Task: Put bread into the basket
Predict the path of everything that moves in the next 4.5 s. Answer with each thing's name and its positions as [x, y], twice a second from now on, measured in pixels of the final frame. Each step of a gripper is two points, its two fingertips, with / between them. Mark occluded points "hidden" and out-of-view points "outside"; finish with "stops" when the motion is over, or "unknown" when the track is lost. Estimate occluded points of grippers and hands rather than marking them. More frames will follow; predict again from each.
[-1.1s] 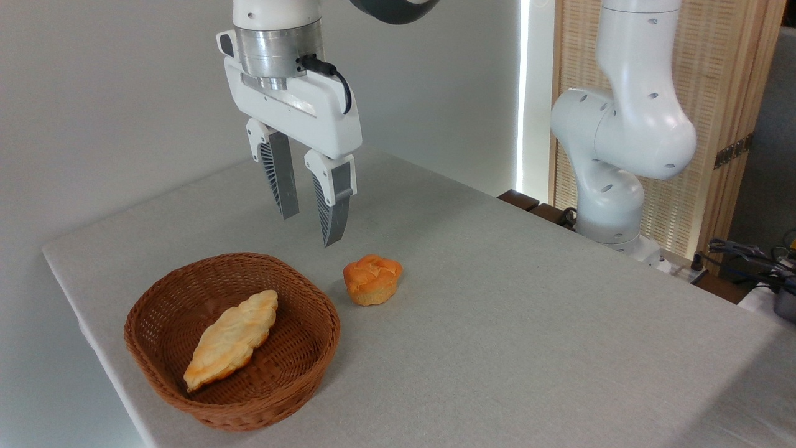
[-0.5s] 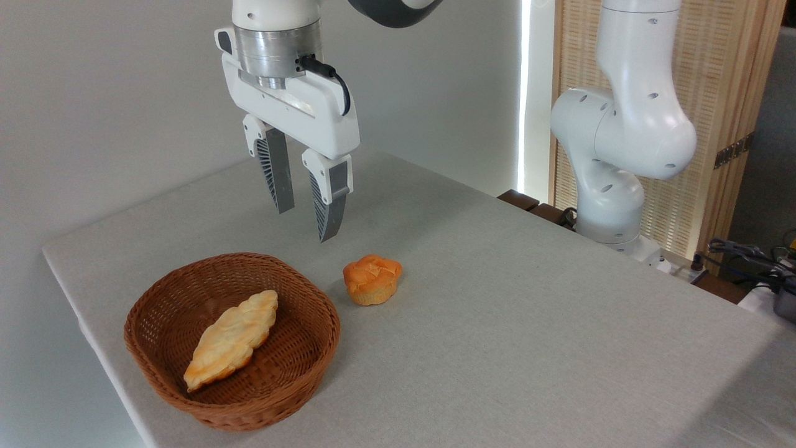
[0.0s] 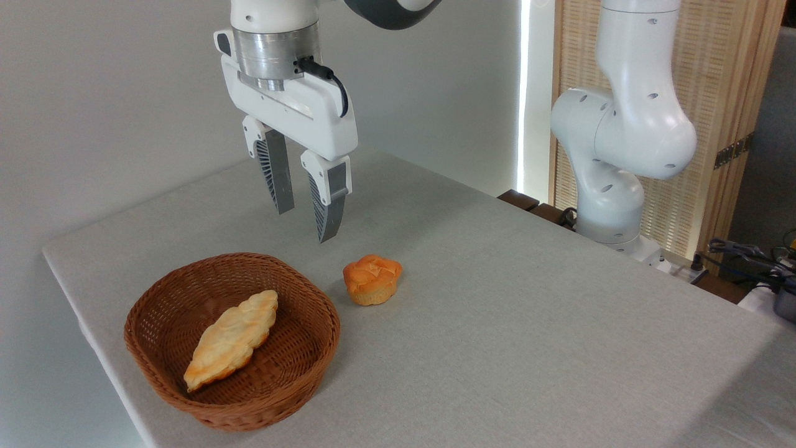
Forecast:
round orange bread roll: [372, 280] [372, 280] [370, 280] [366, 279] [346, 265] [322, 248] [297, 231] [244, 278] [234, 305] [234, 305]
robot gripper: [285, 210]/[327, 240] [313, 239]/[349, 269] [345, 256]/[375, 283] [359, 270]/[385, 293] [340, 257]/[363, 280] [313, 238]/[334, 261] [286, 219]/[305, 241] [236, 263]/[254, 289] [227, 274]/[250, 305] [224, 228]/[250, 263]

